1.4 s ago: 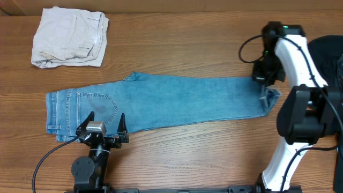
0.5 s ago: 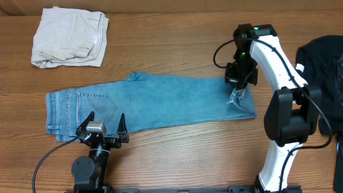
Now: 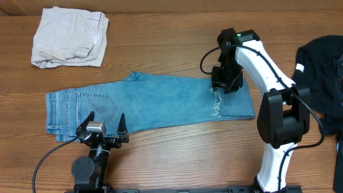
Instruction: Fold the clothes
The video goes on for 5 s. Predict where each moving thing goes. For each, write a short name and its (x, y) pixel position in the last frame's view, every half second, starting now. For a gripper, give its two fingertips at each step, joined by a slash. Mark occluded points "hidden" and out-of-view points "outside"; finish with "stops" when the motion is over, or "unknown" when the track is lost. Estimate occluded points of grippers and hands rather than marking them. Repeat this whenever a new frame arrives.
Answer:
blue jeans: (147, 103) (147, 103) (147, 103) (147, 103) (147, 103) (147, 103) (147, 103) (149, 103) (158, 103) (167, 102) (170, 101)
robot's right gripper: (214, 92)/(225, 93) (240, 85)/(240, 85) (237, 86)/(237, 86) (244, 83)/(244, 83) (245, 97)/(245, 97) (243, 106)/(243, 106) (253, 82)/(268, 88) (242, 94)/(256, 98) (246, 100)/(246, 100) (266, 90)/(266, 90) (272, 84)/(272, 84)

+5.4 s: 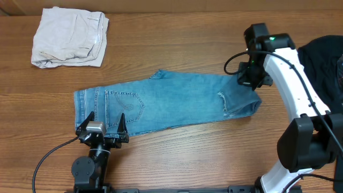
robot's left gripper: (94, 113)/(123, 114) (94, 113)/(123, 114) (94, 113)/(123, 114) (94, 113)/(123, 114) (94, 113)/(123, 114) (94, 113)/(123, 114) (94, 113)/(123, 114) (94, 113)/(123, 114) (95, 111)/(123, 114) (108, 102)/(136, 115) (164, 92)/(176, 109)
robot's right gripper: (249, 86)/(249, 86) (267, 87)/(267, 87) (271, 85)/(271, 85) (253, 86)/(253, 86) (229, 92)/(229, 92) (260, 86)/(260, 86) (261, 83)/(261, 83) (257, 84)/(257, 84) (257, 82)/(257, 83) (257, 82)/(257, 82) (261, 83)/(262, 83)

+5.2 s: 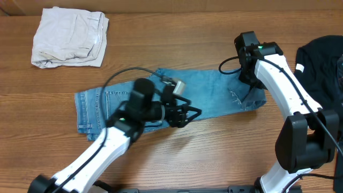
blue jeans: (166, 99) (166, 99) (165, 99) (164, 99) (161, 100) stops
robot's left gripper: (188, 102)/(199, 112) (211, 95)/(211, 95) (227, 93)/(227, 93) (238, 90)/(238, 90) (236, 89)/(238, 89) (219, 84)/(223, 83) (192, 73)/(199, 71) (164, 61)/(173, 59) (163, 63)/(174, 60) (154, 66)/(169, 62) (152, 68)/(168, 64)
robot's right gripper: (261, 83)/(261, 83) (259, 83)/(259, 83) (258, 81)/(258, 81) (254, 82)/(254, 82) (231, 80)/(231, 80) (229, 80)/(229, 80) (218, 82)/(218, 82) (234, 90)/(234, 90) (251, 84)/(251, 84) (235, 85)/(235, 85) (196, 96)/(210, 97)

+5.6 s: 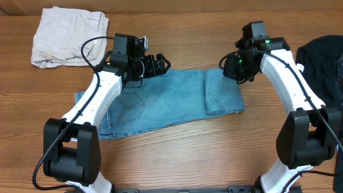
robot's left gripper: (151, 70)/(169, 65) (150, 72)/(170, 67) (150, 73)/(170, 68) (149, 75)/(170, 69) (149, 75)/(170, 69) (149, 75)/(169, 69) (150, 75)/(170, 69) (157, 84)/(176, 81) stops
robot's right gripper: (225, 76)/(225, 76) (204, 90)/(204, 90) (207, 81)/(207, 81) (194, 88)/(194, 88) (208, 79)/(208, 80) (214, 95)/(215, 95) (212, 107)/(212, 107) (237, 71)/(255, 80) (242, 85)/(252, 89) (229, 94)/(239, 97) (230, 96)/(231, 96)

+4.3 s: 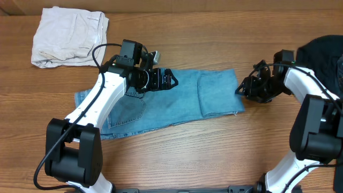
blue jeans: (159, 100) (157, 100) (169, 100) (186, 98) (178, 99) (171, 101) stops
robot's left gripper: (157, 86)/(177, 83) (157, 86)/(177, 83) (156, 86)/(176, 84) (153, 86)/(173, 82) (138, 79)/(155, 71) (137, 79)/(154, 72) (133, 81)/(150, 72) stops
robot's right gripper: (236, 93)/(246, 97) (229, 95)/(231, 96) (242, 92)/(242, 92) (261, 87)/(261, 87) (228, 86)/(228, 86) (191, 93)/(195, 93) (202, 80)/(203, 80) (186, 98)/(186, 98) (189, 93)/(189, 93) (192, 121)/(192, 121) (205, 91)/(212, 94)

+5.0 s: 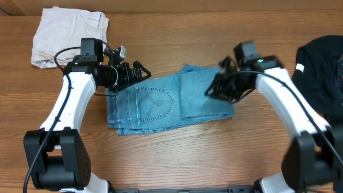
blue jeans: (171, 100) (171, 100) (171, 100) (171, 100) (171, 100) (171, 100) (171, 100) (166, 99) (130, 95) (129, 81) (154, 86)
robot's left gripper: (132, 83)/(150, 75) (109, 101)/(131, 92) (91, 108)/(114, 97) (105, 118)/(125, 108) (104, 116)/(124, 106) (106, 110)/(125, 101) (116, 108)/(127, 104) (118, 108)/(118, 108) (82, 88)/(82, 88) (111, 61)/(112, 60) (147, 65)/(149, 65)
robot's right gripper: (205, 91)/(212, 94) (206, 77)/(229, 83) (222, 64)/(247, 73) (241, 60)/(267, 70) (241, 63)/(267, 72) (241, 66)/(267, 76) (239, 68)/(266, 78) (239, 68)/(266, 78) (239, 70)/(265, 80) (238, 70)/(264, 80) (235, 70)/(260, 79)

